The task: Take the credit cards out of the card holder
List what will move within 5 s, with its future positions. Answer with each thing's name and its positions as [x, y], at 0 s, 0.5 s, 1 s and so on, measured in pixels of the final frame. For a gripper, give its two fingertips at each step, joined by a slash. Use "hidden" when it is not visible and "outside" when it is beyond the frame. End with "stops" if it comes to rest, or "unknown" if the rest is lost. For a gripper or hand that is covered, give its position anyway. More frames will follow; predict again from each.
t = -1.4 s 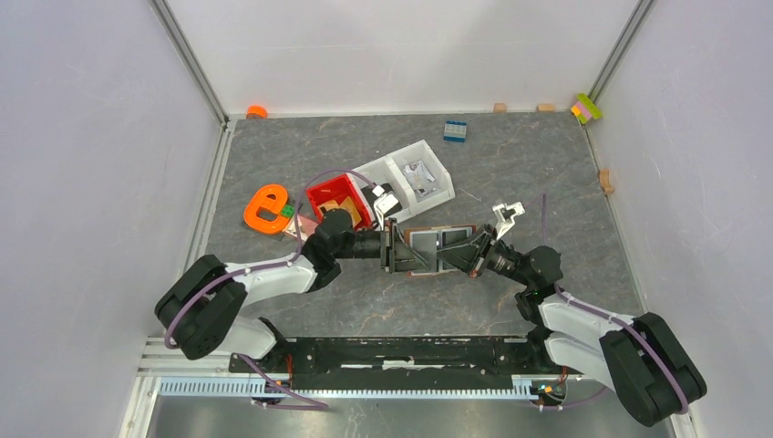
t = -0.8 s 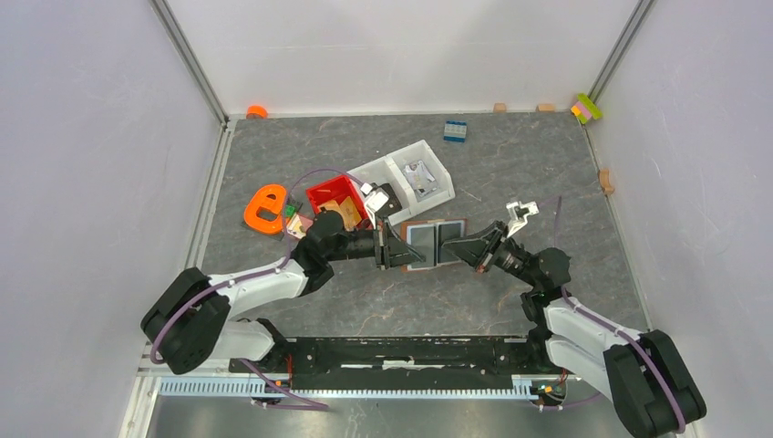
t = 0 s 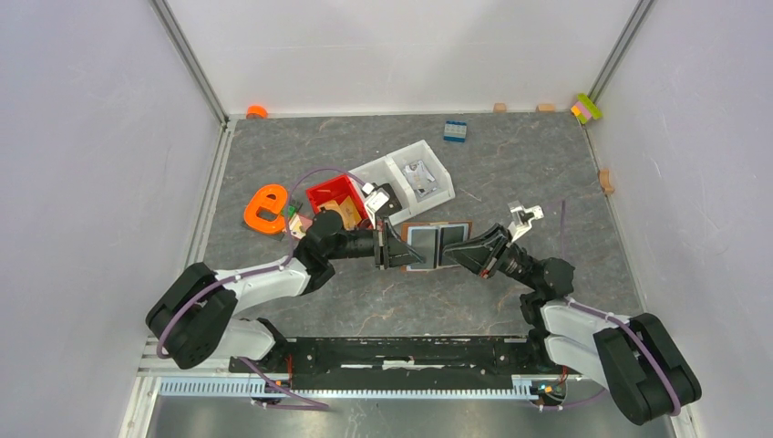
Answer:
brown card holder: [437, 246] [437, 245] [437, 245] [435, 243] [430, 241] [433, 245] [434, 246] [434, 245] [434, 245] [429, 246] [421, 243]
robot's left gripper: [425, 258]/[425, 258] [427, 261]/[427, 261] [426, 258]/[427, 261] [422, 252]/[422, 252] [417, 251]/[417, 251] [420, 255]/[420, 255] [420, 254]/[420, 254] [420, 255]/[420, 255] [425, 254]/[425, 258] [419, 255]/[419, 255] [410, 251]/[410, 251]
robot's right gripper: [444, 249]/[444, 247] [436, 252]/[436, 251] [436, 251]/[436, 251] [438, 248]/[438, 248] [439, 248]/[439, 247] [438, 248]/[438, 248] [436, 250]/[436, 250] [432, 254]/[432, 253] stops

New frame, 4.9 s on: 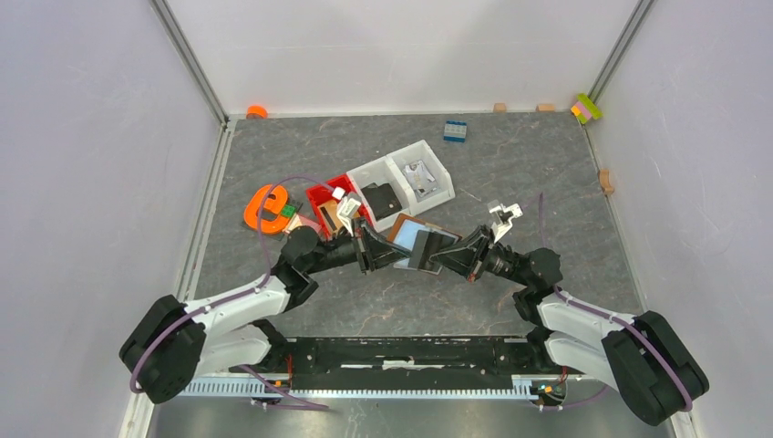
brown card holder: [424, 244] [397, 234] [370, 224] [348, 216] [349, 221] [351, 225] [354, 228] [358, 230] [376, 238] [384, 238] [397, 230]
black credit card: [437, 250] [423, 226] [409, 202] [397, 184] [391, 190] [386, 196] stops
dark grey credit card: [422, 249] [400, 236] [379, 224] [361, 214] [363, 219] [364, 225] [368, 228] [373, 229] [391, 238] [400, 238] [413, 230]
robot's left gripper: [411, 251]/[411, 251] [378, 226]/[378, 226] [353, 222]/[353, 222] [346, 224]/[346, 224] [347, 234]/[347, 234] [348, 236]/[348, 236] [347, 234]/[347, 234] [353, 237]/[353, 237] [370, 247]/[370, 247] [376, 252]/[376, 252] [397, 229]/[397, 229]
robot's right gripper: [430, 254]/[430, 254] [436, 245]/[436, 245] [420, 223]/[420, 223] [399, 182]/[399, 182] [388, 186]/[388, 186] [366, 192]/[369, 191] [380, 193]/[391, 189] [394, 223]/[417, 209] [401, 253]/[416, 234] [402, 255]/[412, 235] [424, 240]/[429, 231]

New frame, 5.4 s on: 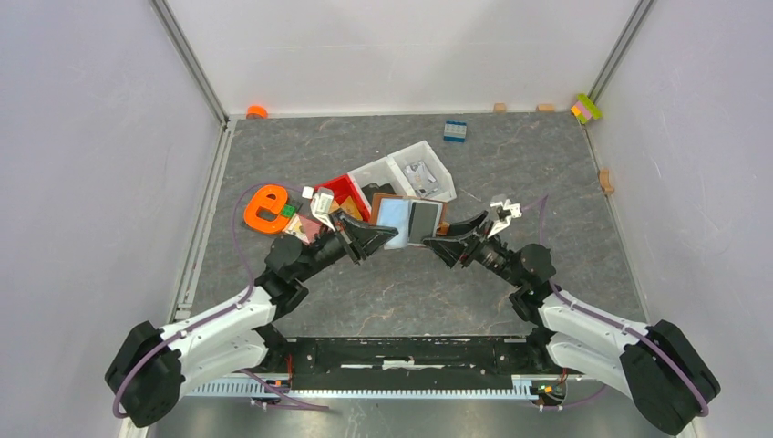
brown card holder: [408, 223] [411, 226] [413, 225] [410, 240] [408, 237] [409, 233] [411, 230] [411, 230] [412, 231] stops
dark grey credit card: [423, 223] [425, 228] [426, 226] [420, 239] [419, 236] [422, 234] [425, 232] [425, 232] [426, 232] [427, 238] [428, 240]
robot's left gripper: [397, 228]/[397, 228] [403, 233]/[403, 233] [367, 215]/[382, 214] [404, 229]/[407, 230] [406, 229]/[407, 229] [411, 227]/[412, 227] stops
robot's right gripper: [424, 238]/[431, 227] [427, 234]/[428, 233] [427, 230]/[429, 229] [422, 242]/[424, 242] stops

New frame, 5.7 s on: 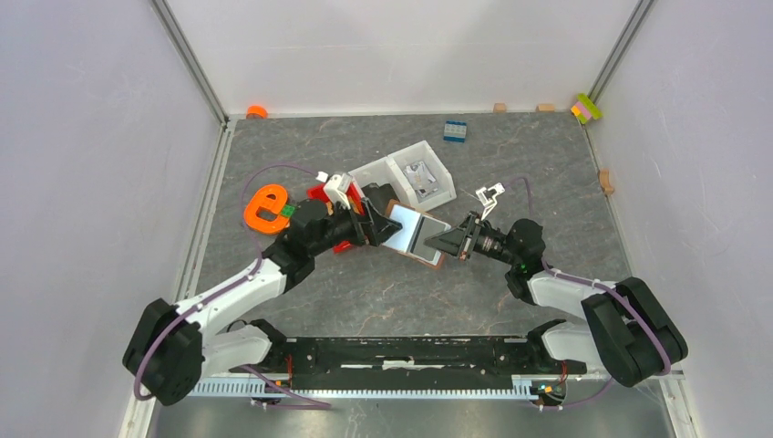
brown card holder: [415, 235] [415, 235] [414, 235] [412, 237] [406, 232] [405, 230] [405, 229] [409, 236] [403, 229] stops
dark grey credit card: [429, 240] [429, 240] [428, 240] [425, 242] [418, 236] [416, 234] [416, 233] [423, 240] [417, 231] stops
robot's left gripper: [379, 222]/[400, 224] [405, 234]/[411, 237] [403, 236]/[410, 242] [406, 244]/[406, 244] [398, 240]/[398, 240] [397, 238]/[397, 238] [401, 239]/[401, 239] [405, 245]/[405, 245] [398, 237]/[398, 237] stops

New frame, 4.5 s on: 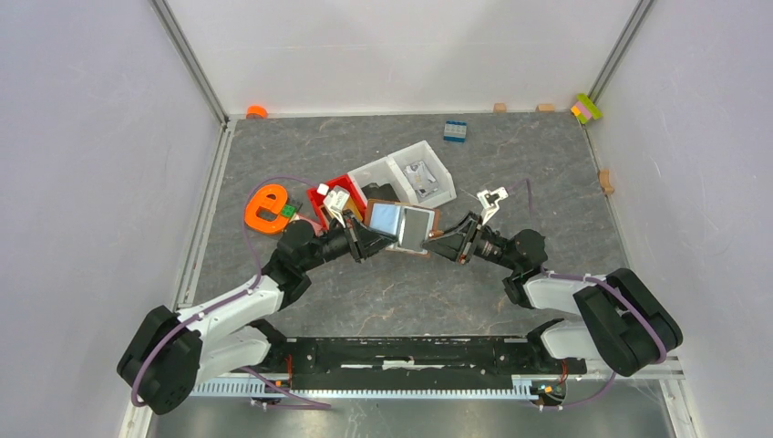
robot's left gripper: [396, 236]/[396, 236] [397, 238]/[397, 238] [398, 239]/[398, 239] [398, 239]/[398, 239] [368, 230]/[382, 231] [365, 226]/[373, 231] [397, 241]/[403, 245] [401, 241]/[407, 245] stops

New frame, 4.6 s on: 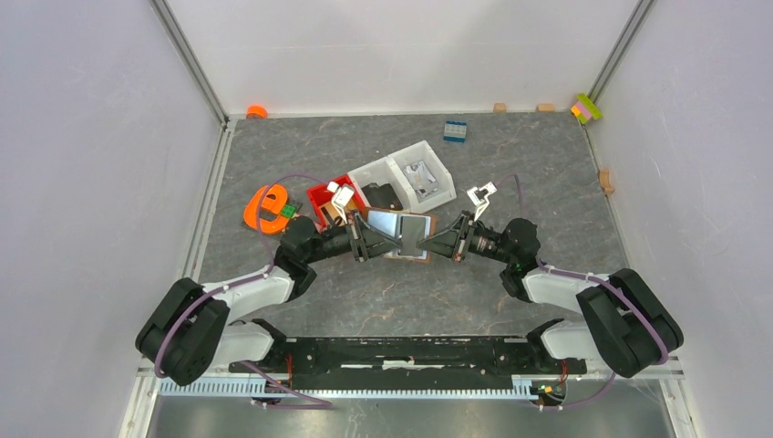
brown card holder: [400, 235] [400, 234] [400, 233] [401, 232] [406, 234] [404, 247] [402, 256] stops
dark grey credit card: [411, 236] [408, 235] [406, 233] [400, 231] [396, 233] [393, 229] [393, 224] [400, 227] [408, 232] stops
robot's left gripper: [402, 243]/[403, 244] [403, 244]/[403, 244] [398, 241]/[398, 241] [388, 233]/[388, 233] [385, 231]/[385, 231] [382, 228]/[382, 228] [381, 228]/[381, 228] [389, 229]/[389, 229] [398, 234]/[398, 234] [404, 242]/[404, 242] [373, 225]/[383, 226]
robot's right gripper: [418, 243]/[418, 243] [416, 245]/[416, 245] [417, 243]/[417, 243] [421, 241]/[421, 241] [425, 242]/[426, 242] [420, 248]/[421, 248] [425, 239]/[438, 235] [419, 247]/[425, 237] [417, 247]/[419, 240] [417, 244]/[417, 244] [411, 230]/[411, 230]

